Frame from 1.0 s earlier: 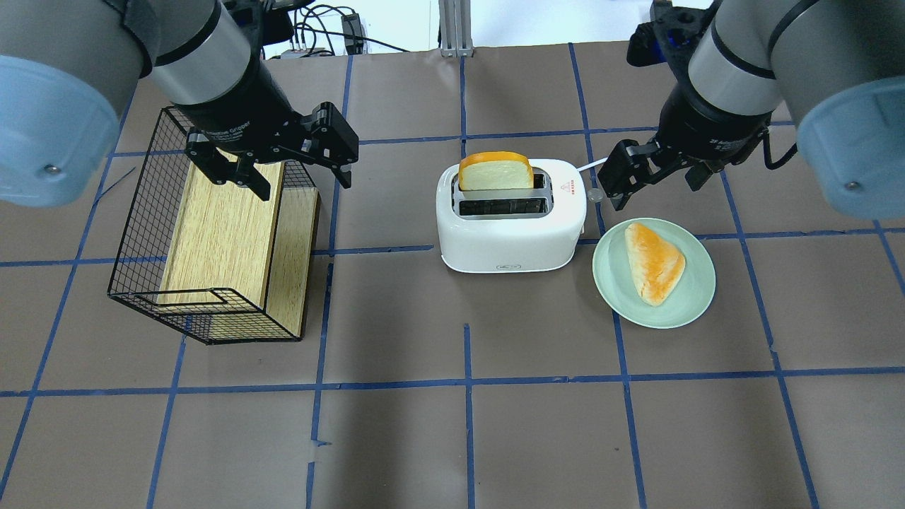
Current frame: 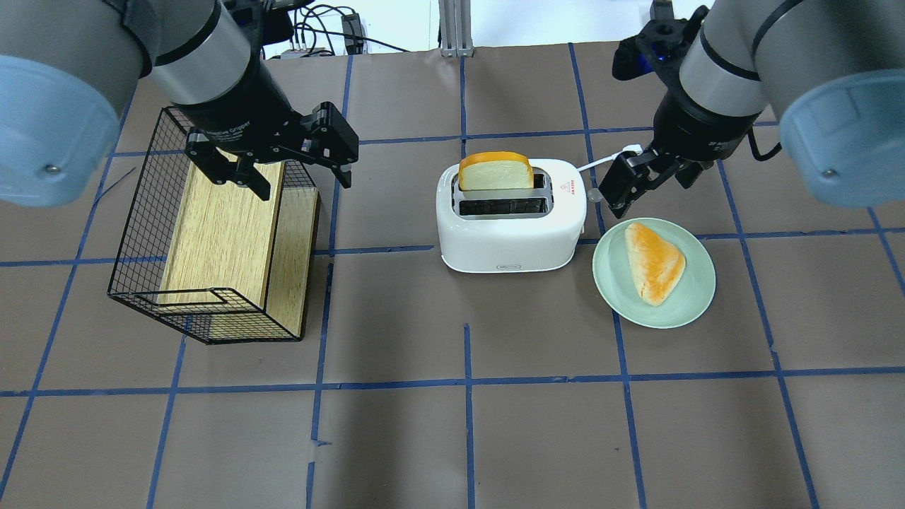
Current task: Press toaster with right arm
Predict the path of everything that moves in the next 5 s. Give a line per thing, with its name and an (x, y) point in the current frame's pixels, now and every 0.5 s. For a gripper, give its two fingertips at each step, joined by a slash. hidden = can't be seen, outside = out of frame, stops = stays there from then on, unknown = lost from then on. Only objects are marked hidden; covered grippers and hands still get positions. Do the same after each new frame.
right gripper: (618, 213)/(684, 185) (623, 210)/(657, 187) (628, 206)/(638, 188) (632, 191)/(637, 181) (625, 184)/(628, 180) (614, 190)/(617, 186) (607, 203)/(610, 199) (603, 208)/(605, 203) (602, 207)/(605, 202) (605, 174)/(614, 173) (592, 193)/(633, 172)

